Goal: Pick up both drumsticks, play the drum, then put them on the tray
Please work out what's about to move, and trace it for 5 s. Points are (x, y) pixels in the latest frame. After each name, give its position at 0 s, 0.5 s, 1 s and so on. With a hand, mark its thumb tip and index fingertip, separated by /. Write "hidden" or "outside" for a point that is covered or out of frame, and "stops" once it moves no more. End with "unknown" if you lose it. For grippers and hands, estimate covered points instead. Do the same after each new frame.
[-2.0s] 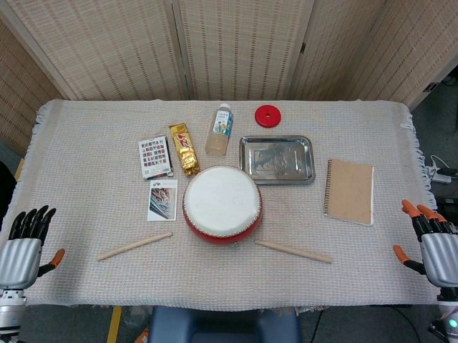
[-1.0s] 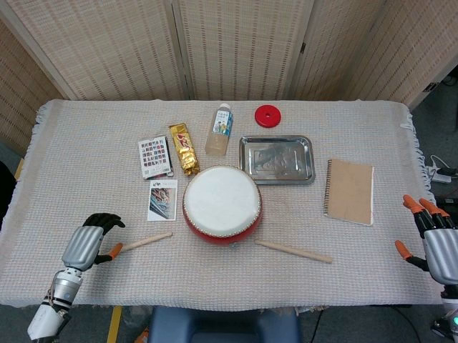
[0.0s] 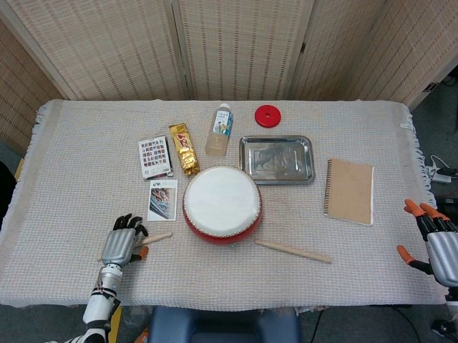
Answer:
wooden drumstick: (135, 247) (136, 247) (128, 233) (120, 227) (115, 227) (110, 232) (109, 238) (108, 242) (113, 244) (115, 242) (107, 240)
left robot hand: (146, 248)/(147, 234) (148, 247)/(148, 237) (136, 234)/(135, 225) (120, 225)/(126, 220) (112, 224)/(119, 215) (118, 232)/(117, 223) (126, 240)/(120, 235) (135, 244)/(124, 242) (142, 246)/(127, 246) (136, 240)/(125, 246) (122, 240)/(114, 244)
right robot hand: (399, 247)/(406, 201) (400, 248)/(408, 201) (398, 248)/(406, 202) (396, 249)/(403, 202) (396, 251)/(403, 203) (396, 251)/(403, 204) (396, 251)/(403, 205) (397, 251)/(405, 205) (397, 252)/(405, 205) (396, 252)/(404, 206) (372, 255)/(371, 224)

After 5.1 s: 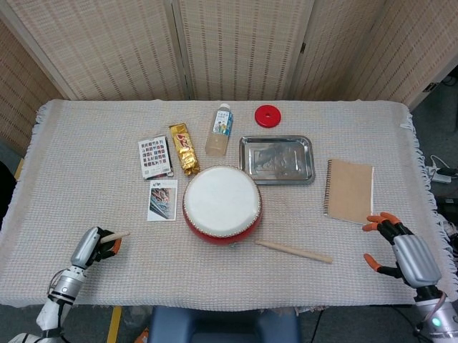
wooden drumstick: (293, 251) (293, 251) (294, 251) (294, 251) (291, 245) (291, 231) (298, 221) (309, 214) (316, 217) (317, 222) (314, 228)
left robot hand: (119, 240)/(111, 244) (100, 229)/(94, 240) (100, 232)/(94, 244) (104, 235)/(97, 246) (103, 235)/(96, 246) (102, 235)/(95, 246) (103, 236)/(96, 247) (106, 237)/(99, 247) stops
right robot hand: (366, 256)/(364, 229) (318, 253)/(316, 237) (280, 253)/(276, 240) (277, 251)/(274, 242) (277, 249)/(274, 241) (285, 234)/(281, 226) (302, 217)/(293, 209) (319, 207)/(301, 195) (311, 214)/(298, 219) (302, 223)/(297, 230) (296, 229)/(293, 235)

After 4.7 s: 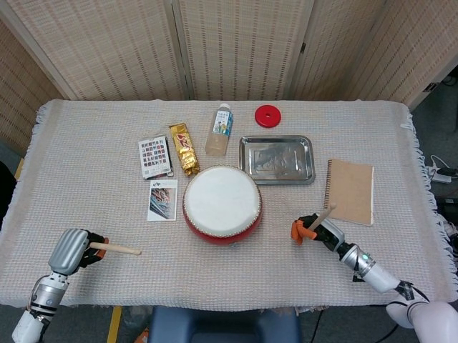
wooden drumstick: (103, 247) (102, 247) (102, 247) (103, 243) (109, 237) (135, 218) (156, 194) (168, 191) (168, 187) (171, 193) (174, 194)
wooden drumstick: (315, 224) (314, 231) (305, 225) (300, 224) (296, 218) (292, 196) (281, 182) (271, 180) (272, 190) (270, 190) (267, 188)
left robot hand: (107, 239)/(99, 249) (106, 240)/(98, 250) (106, 239)/(98, 249) (105, 236)/(98, 246) (109, 230)/(102, 240) (132, 211)/(125, 221) (149, 189)/(142, 198) (159, 187)/(152, 196) (158, 182)/(151, 192) (160, 188)/(153, 197) (163, 189)/(156, 198)
right robot hand: (298, 227)/(294, 233) (295, 229)/(293, 237) (291, 230)/(291, 238) (290, 229)/(291, 236) (290, 223)/(293, 230) (292, 201)/(298, 206) (279, 186)/(286, 191) (268, 183)/(276, 188) (271, 193)/(277, 197) (269, 194)/(275, 198) (266, 193)/(273, 197)

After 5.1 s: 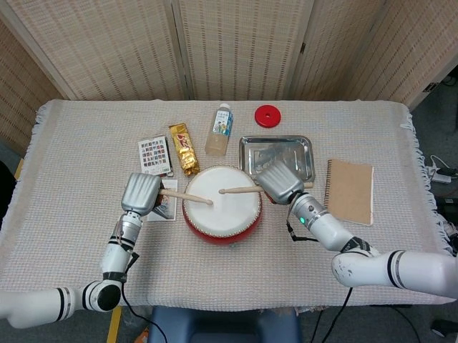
wooden drumstick: (175, 194) (170, 187) (172, 196) (174, 197) (176, 196) (178, 196) (174, 189) (171, 190) (157, 186) (148, 184) (143, 182)
wooden drumstick: (266, 188) (273, 194) (270, 189) (270, 190) (269, 191) (270, 191) (270, 196) (274, 192) (282, 181) (298, 164) (291, 159)
left robot hand: (163, 189)/(156, 198) (158, 182)/(151, 191) (161, 191)/(154, 199) (163, 191)/(156, 200) (165, 190)/(158, 199) (166, 190)/(159, 199) (162, 183)/(155, 193) (159, 184)/(152, 194) (144, 181)/(138, 191) (136, 181)/(129, 191) (131, 179)/(124, 189)
right robot hand: (266, 192)/(273, 197) (271, 198)/(278, 202) (268, 193)/(276, 197) (268, 194)/(276, 198) (267, 195)/(275, 199) (268, 195)/(275, 199) (268, 199)/(275, 203) (271, 196)/(278, 200) (279, 185)/(286, 189) (296, 168)/(300, 168) (291, 164)/(290, 153)

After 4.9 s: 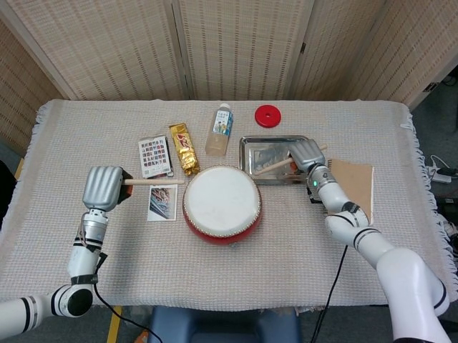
wooden drumstick: (144, 182) (141, 182) (141, 183) (152, 189) (174, 196) (191, 195) (199, 194) (204, 196) (203, 199) (201, 196) (199, 196)
wooden drumstick: (291, 160) (288, 156) (286, 151) (286, 141) stops
left robot hand: (132, 179)/(125, 189) (129, 179)/(122, 189) (129, 179)/(122, 190) (140, 184)/(133, 195) (160, 189)/(153, 199) (176, 188)/(169, 198) (183, 186)/(176, 196) (188, 188)/(181, 197) (186, 191)/(180, 197) (183, 194)/(180, 188) (181, 194)/(182, 185)
right robot hand: (291, 164)/(291, 156) (290, 168)/(288, 142) (289, 170)/(284, 130) (286, 170)/(276, 129) (276, 187)/(263, 148) (244, 212)/(228, 173) (222, 217)/(211, 187) (205, 214)/(202, 195) (201, 206)/(204, 194) (204, 203)/(209, 193) (207, 202)/(212, 194)

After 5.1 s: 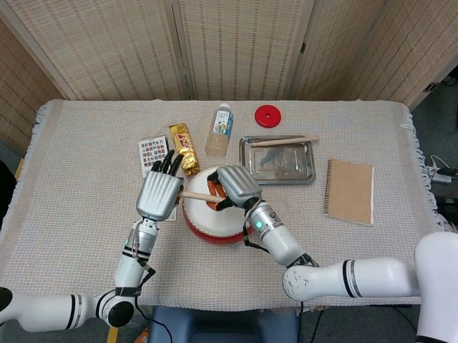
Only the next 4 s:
wooden drumstick: (199, 197) (202, 195) (224, 186) (266, 173) (288, 164) (287, 162) (280, 169) stops
left robot hand: (180, 194)/(182, 185) (180, 192)/(181, 182) (176, 193)/(174, 187) (162, 192)/(158, 189) (150, 193)/(145, 191) (140, 191)/(135, 190) (134, 190)/(128, 189) (119, 193)/(113, 192) (92, 208)/(87, 207)
right robot hand: (208, 202)/(213, 194) (212, 200)/(217, 192) (236, 192)/(242, 184) (277, 179)/(282, 170) (298, 169)/(300, 160) (294, 166)/(293, 153) (287, 167)/(281, 140) (304, 173)/(298, 138) (352, 195)/(349, 149)

